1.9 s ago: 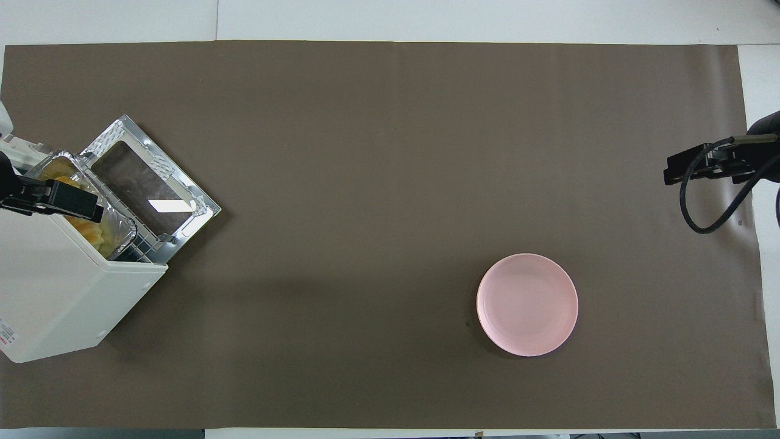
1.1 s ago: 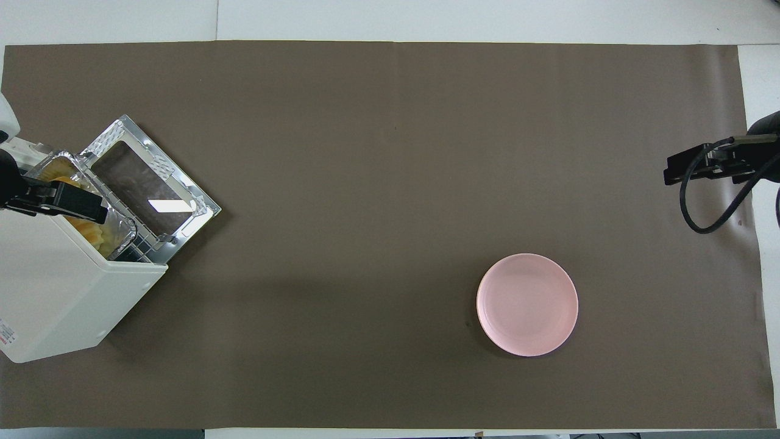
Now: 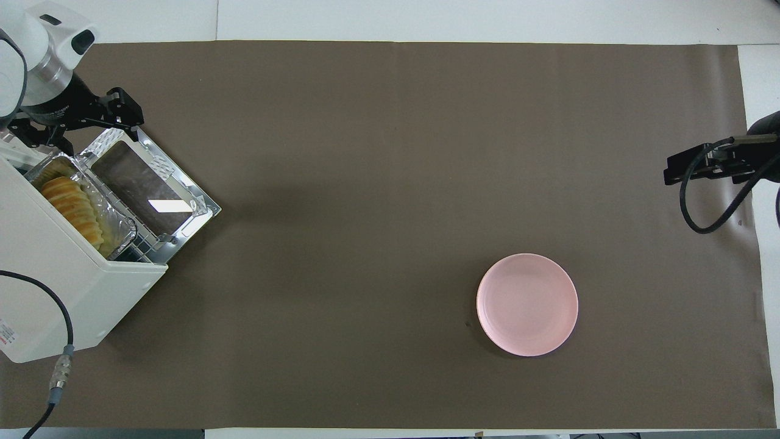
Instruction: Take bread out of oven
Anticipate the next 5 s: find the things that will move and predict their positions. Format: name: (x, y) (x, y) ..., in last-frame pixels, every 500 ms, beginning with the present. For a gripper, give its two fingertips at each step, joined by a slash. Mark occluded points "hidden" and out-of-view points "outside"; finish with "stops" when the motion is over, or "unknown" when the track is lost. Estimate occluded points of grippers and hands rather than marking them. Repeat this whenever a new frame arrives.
foil tray: (80, 205) (80, 205) (80, 205) (81, 205) (83, 204) (97, 194) (167, 187) (283, 189) (341, 183) (379, 192) (391, 208)
golden ridged bread: (73, 211) (73, 211) (73, 211) (73, 211) (76, 209) (91, 195) (147, 184) hidden hidden (374, 187) (388, 202)
robot's left gripper: (123, 129)/(68, 151) (133, 163)/(88, 193) (135, 177)/(96, 205) (128, 182)/(103, 200) (112, 195)/(108, 198) (117, 163)/(117, 163) (243, 158)/(242, 159) (324, 177)/(323, 178) (394, 184)/(393, 184) (424, 209)/(423, 209) (431, 209)/(414, 209)

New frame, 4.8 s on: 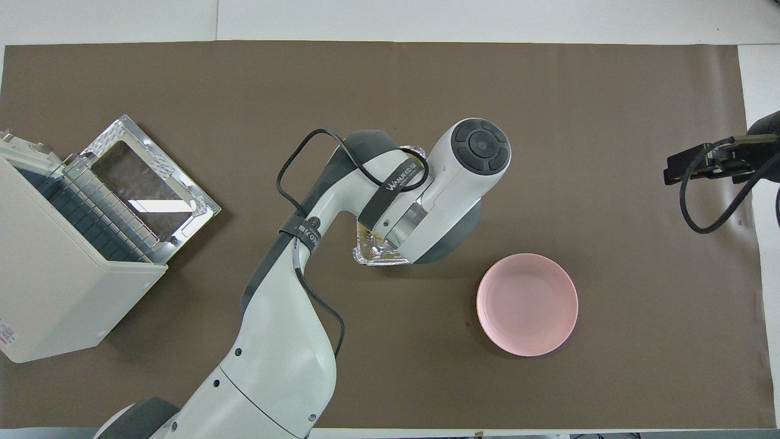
robot's left gripper: (424, 209)/(421, 209) (426, 194)/(385, 196) (303, 143)/(247, 153) (142, 186)/(76, 190) (100, 244)/(32, 244) (110, 239)/(45, 239) (107, 238)/(42, 238) (97, 237)/(30, 238) stops
robot's right gripper: (733, 176)/(669, 177) (733, 176)/(669, 177) (733, 176)/(669, 177) (733, 176)/(669, 177) (733, 176)/(669, 177) (733, 176)/(669, 177) (650, 179)/(591, 190) (537, 189)/(485, 202) (468, 196)/(420, 200) (449, 203)/(405, 202) (437, 216)/(415, 215)

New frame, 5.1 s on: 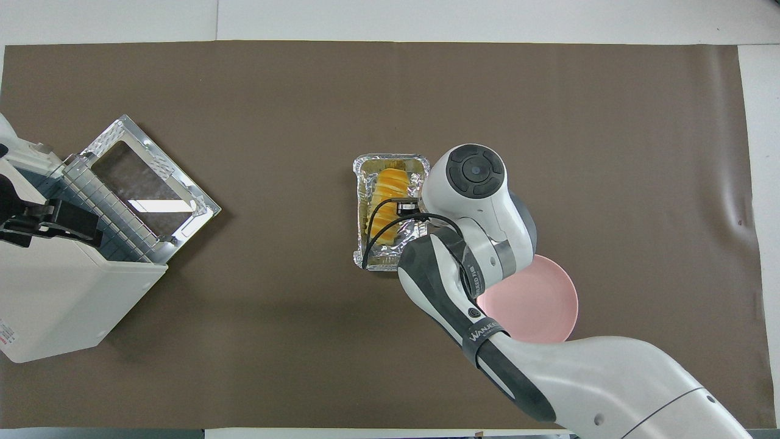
foil tray: (391, 212) (437, 194) (532, 168) (537, 176) stops
golden ridged bread: (388, 206) (433, 190) (523, 163) (526, 172) (526, 172) (526, 172) (526, 172) (528, 173) (541, 184) (534, 262) (540, 296)
robot's right gripper: (434, 220)/(421, 219) (473, 195)/(472, 195) (568, 176)/(567, 176) (580, 173)/(561, 173) (586, 160)/(542, 157) (561, 169)/(520, 161) (549, 182)/(516, 176) (531, 181)/(524, 180) (548, 197)/(544, 196) (540, 291)/(535, 290) (550, 325)/(546, 326)

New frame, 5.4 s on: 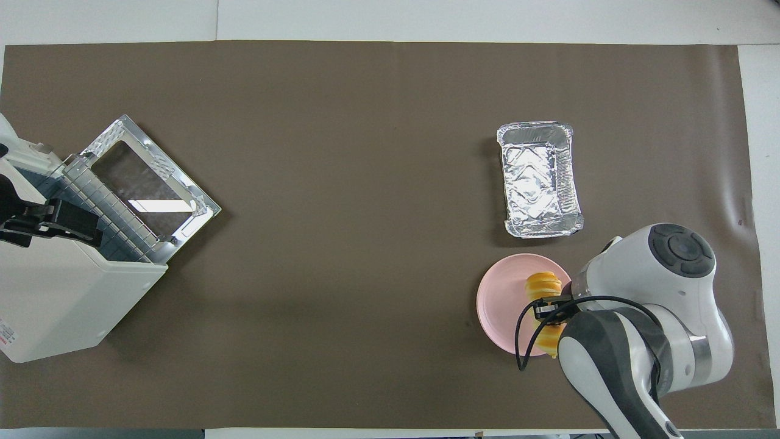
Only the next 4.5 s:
robot's right gripper: (552, 320)/(548, 320) (550, 320)/(546, 320) (551, 320)/(539, 321) (573, 302)/(527, 304) (653, 253)/(598, 252) (742, 227)/(673, 235) (765, 206)/(693, 213) (765, 215)/(693, 222) stops

